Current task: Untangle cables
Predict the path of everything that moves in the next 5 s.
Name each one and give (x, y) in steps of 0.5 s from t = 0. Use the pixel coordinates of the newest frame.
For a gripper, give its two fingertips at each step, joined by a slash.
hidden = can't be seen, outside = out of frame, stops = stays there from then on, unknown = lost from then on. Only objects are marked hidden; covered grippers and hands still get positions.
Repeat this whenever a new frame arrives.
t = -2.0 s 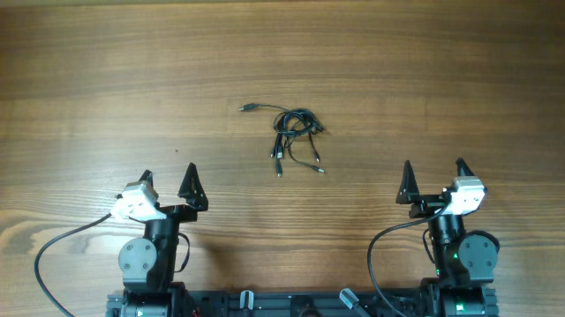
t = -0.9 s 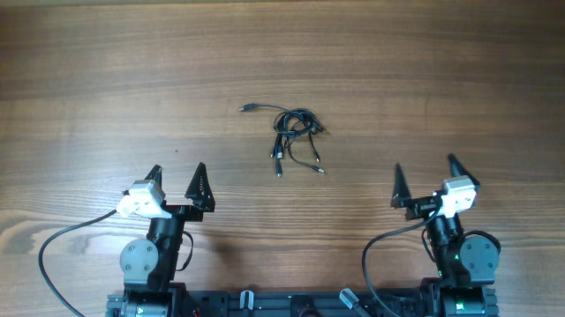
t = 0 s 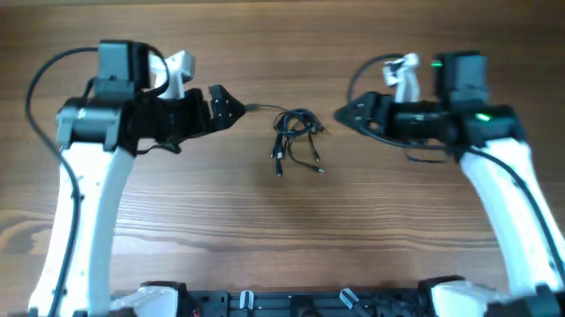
tangled black cable bundle: (292, 130) (289, 130) (278, 127) (271, 123) (286, 130) (323, 144) (333, 147) (334, 147) (301, 107) (285, 136) (276, 133)
robot's left gripper: (204, 123)/(242, 110) (211, 133)/(250, 119) (217, 130)/(253, 111) (247, 123)/(255, 116) (251, 114)/(251, 114) (217, 106)/(241, 88) (200, 119)/(236, 93) (197, 119)/(234, 93) (202, 120)/(239, 94) (244, 111)/(274, 95) (246, 113)/(276, 106)
robot's right gripper: (336, 115)/(360, 123) (302, 130)/(311, 135) (284, 106)/(284, 107) (281, 111)/(281, 111) (305, 121)/(306, 121) (302, 119)/(314, 123) (345, 141)/(373, 134) (348, 155)/(348, 155) (299, 76)/(299, 75) (277, 97)/(276, 97) (271, 92)/(271, 92)

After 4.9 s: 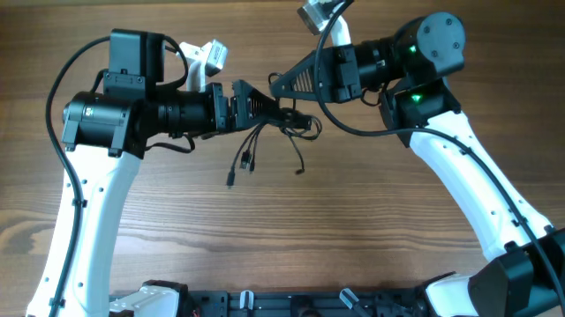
tangled black cable bundle: (277, 132) (272, 141) (282, 139) (272, 152) (268, 156) (260, 156) (250, 155) (241, 154) (237, 151) (240, 152) (245, 161)
robot's left gripper: (246, 116)/(276, 108) (259, 95)/(265, 94) (209, 117)/(237, 100) (213, 136)/(244, 120) (240, 151)/(265, 142) (241, 149)/(265, 135) (225, 145)/(226, 144) (235, 157)/(236, 156) (241, 159)/(241, 158) (255, 152)/(255, 151) (264, 176)/(265, 176)
robot's right gripper: (273, 91)/(273, 91) (266, 98)/(266, 98) (274, 95)/(274, 95) (304, 147)/(331, 153) (284, 163)/(296, 164) (267, 128)/(267, 128) (307, 75)/(307, 75) (249, 157)/(264, 141) (263, 137)/(263, 136) (286, 132)/(303, 119) (264, 172)/(274, 150)

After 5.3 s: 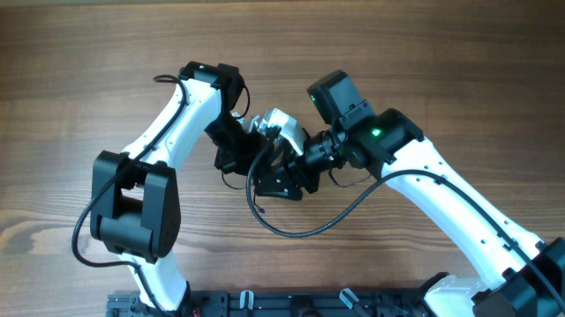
tangled black cable bundle: (249, 165) (244, 161) (239, 157) (230, 156) (220, 156) (217, 149) (223, 130) (229, 112) (252, 116) (302, 153) (290, 140)
robot's left gripper: (266, 179)/(267, 178) (264, 183)/(265, 183) (249, 170)/(249, 169) (224, 163)/(254, 145) (258, 133)/(278, 113) (200, 112)/(236, 95) (116, 153)/(137, 113) (119, 164)/(141, 124) (156, 149)/(185, 118) (172, 145)/(203, 114) (209, 134)/(235, 105)
robot's right gripper: (257, 191)/(263, 170) (252, 196)/(257, 180) (268, 120)/(268, 120) (293, 119)/(310, 122) (287, 128)/(322, 129) (288, 129)/(324, 131) (228, 139)/(255, 128) (208, 134)/(209, 134) (257, 57)/(257, 57) (277, 95)/(277, 95) (258, 65)/(258, 65)

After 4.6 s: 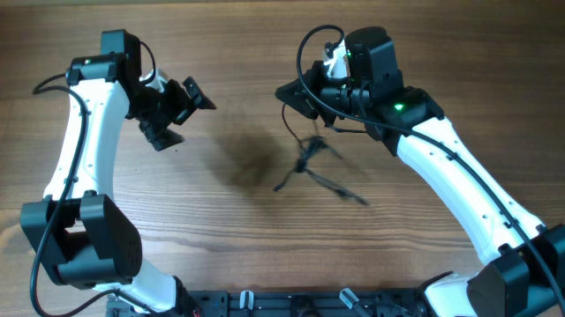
tangled black cable bundle: (312, 160) (285, 135) (272, 130) (271, 127) (269, 125) (257, 124) (269, 126) (316, 141) (327, 144) (302, 134) (277, 126)
robot's left gripper: (186, 138)/(215, 108) (212, 131)/(234, 107) (236, 131)/(249, 118) (228, 133)/(249, 110) (244, 132)/(259, 118) (252, 130)/(253, 130) (229, 128)/(239, 123) (222, 129)/(245, 116) (209, 134)/(247, 113) (211, 134)/(248, 113) (242, 130)/(261, 119)
robot's right gripper: (278, 93)/(278, 93) (255, 64)/(255, 65) (246, 64)/(247, 64) (248, 72)/(248, 72) (244, 63)/(244, 63) (241, 62)/(241, 63) (294, 32)/(293, 53) (289, 113)/(320, 126) (332, 140)/(349, 144) (311, 137)/(313, 137) (286, 123)/(287, 124)

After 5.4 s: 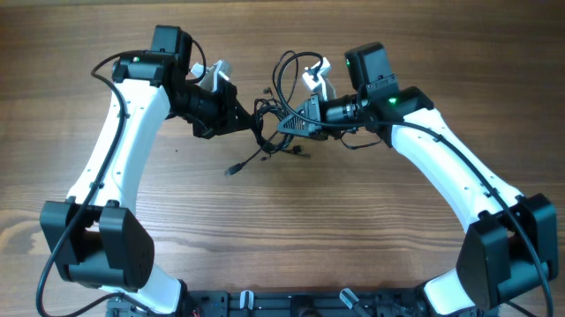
tangled black cable bundle: (272, 128) (258, 141) (276, 147) (280, 137) (284, 127) (266, 115) (263, 133) (271, 147) (267, 139) (261, 126) (259, 117)
robot's left gripper: (253, 124)/(253, 124) (243, 126)/(243, 126) (263, 130)/(263, 130) (241, 133)/(241, 132) (225, 127)/(225, 127) (234, 93)/(234, 92) (256, 110)/(256, 110) (256, 113)/(256, 113) (219, 132)/(241, 113) (254, 122)/(267, 116) (257, 121)/(257, 121)
robot's right gripper: (279, 129)/(280, 129) (271, 106)/(288, 112) (272, 115)/(283, 119) (298, 101)/(299, 102) (336, 103)/(336, 103) (347, 122)/(354, 126) (256, 136)/(279, 123) (263, 128)/(263, 128) (297, 92)/(297, 92) (261, 96)/(261, 96) (263, 101)/(264, 101)

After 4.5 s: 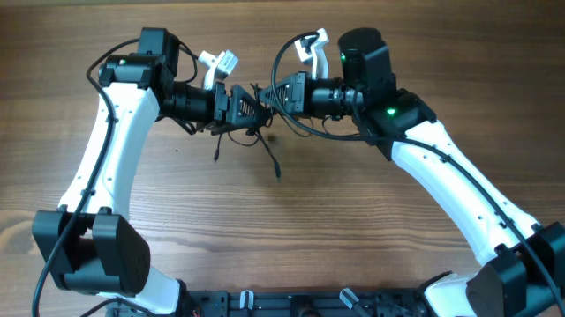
tangled black cable bundle: (261, 126) (259, 117) (257, 107) (335, 178) (327, 185) (299, 169) (268, 146) (249, 150) (237, 140) (255, 122) (253, 128)
robot's left gripper: (254, 122)/(267, 116) (257, 121)/(257, 121) (218, 121)/(230, 109) (215, 127)/(232, 109) (211, 128)/(233, 109) (211, 129)/(233, 108) (228, 130)/(246, 116) (252, 125)/(252, 125) (168, 133)/(168, 133) (240, 111)/(240, 110) (255, 121)/(256, 121)
robot's right gripper: (261, 96)/(261, 96) (263, 101)/(264, 101) (285, 98)/(285, 98) (306, 130)/(330, 138) (345, 188)/(362, 191) (301, 156)/(301, 156) (274, 124)/(274, 124) (274, 124)/(274, 124) (334, 147)/(334, 147) (274, 142)/(284, 146) (279, 130)/(281, 131)

